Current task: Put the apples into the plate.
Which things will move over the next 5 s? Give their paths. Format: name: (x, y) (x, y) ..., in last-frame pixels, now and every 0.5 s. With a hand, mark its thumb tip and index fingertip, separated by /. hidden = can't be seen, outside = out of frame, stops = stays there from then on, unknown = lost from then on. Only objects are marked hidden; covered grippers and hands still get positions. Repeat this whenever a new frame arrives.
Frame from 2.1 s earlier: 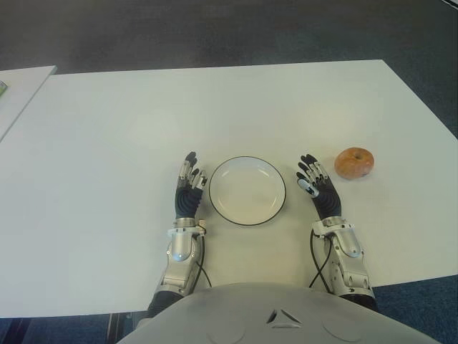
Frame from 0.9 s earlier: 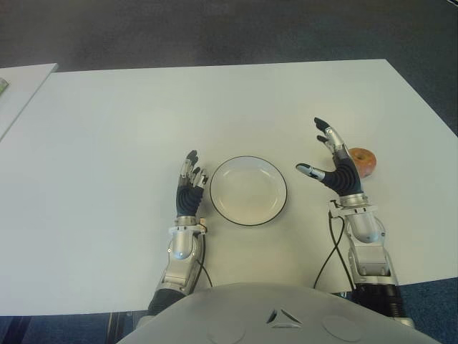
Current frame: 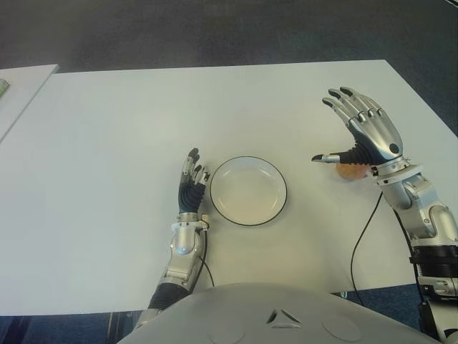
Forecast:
red apple: (354, 163) (354, 163) (354, 163) (354, 163) (354, 163) (353, 162) (352, 160) (349, 158) (347, 155) (348, 153) (351, 153)
right robot hand: (312, 159)/(323, 100) (328, 159)/(337, 114) (336, 159)/(345, 119) (338, 164)/(348, 126) (337, 167)/(346, 131) (333, 169)/(343, 132) (329, 170)/(339, 134) (324, 167)/(336, 132) (322, 163)/(336, 131) (323, 163)/(338, 134) (326, 163)/(343, 139)

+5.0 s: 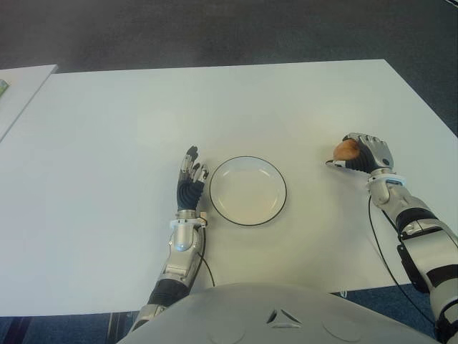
red apple: (351, 153) (351, 153) (351, 153) (351, 150) (343, 132) (330, 123) (299, 131) (271, 149) (259, 166) (254, 179) (255, 184)
right robot hand: (326, 163)/(343, 139) (326, 163)/(343, 139) (326, 163)/(343, 140) (326, 161)/(343, 138) (318, 145)/(334, 118) (306, 140)/(321, 109) (278, 150)/(286, 116) (255, 171)/(257, 134) (248, 190)/(244, 153) (245, 206)/(236, 168) (248, 211)/(237, 173)

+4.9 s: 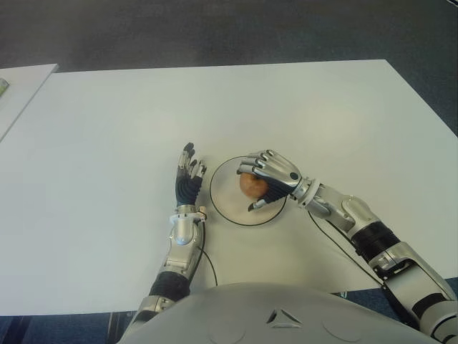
right robot hand: (248, 210)/(237, 173) (249, 214)/(237, 176) (248, 216)/(236, 179) (249, 218)/(233, 178) (250, 219)/(230, 176) (251, 220)/(227, 175) (251, 219)/(226, 173) (251, 219)/(226, 173) (251, 218)/(226, 172) (251, 217)/(226, 171) (250, 205)/(230, 160)

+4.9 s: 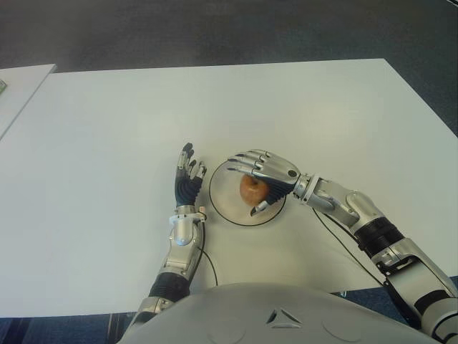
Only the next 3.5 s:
left robot hand: (203, 162)/(190, 143) (203, 162)/(190, 143) (204, 162)/(192, 143) (202, 166)/(190, 148) (192, 186)/(179, 167) (195, 198)/(181, 179) (194, 205)/(179, 184) (195, 203)/(181, 183)
right robot hand: (251, 215)/(227, 169) (248, 166)/(243, 123) (266, 146)/(268, 115) (283, 150)/(286, 129) (295, 164)/(298, 146) (296, 176)/(303, 152) (296, 180)/(302, 154) (296, 182)/(301, 156)

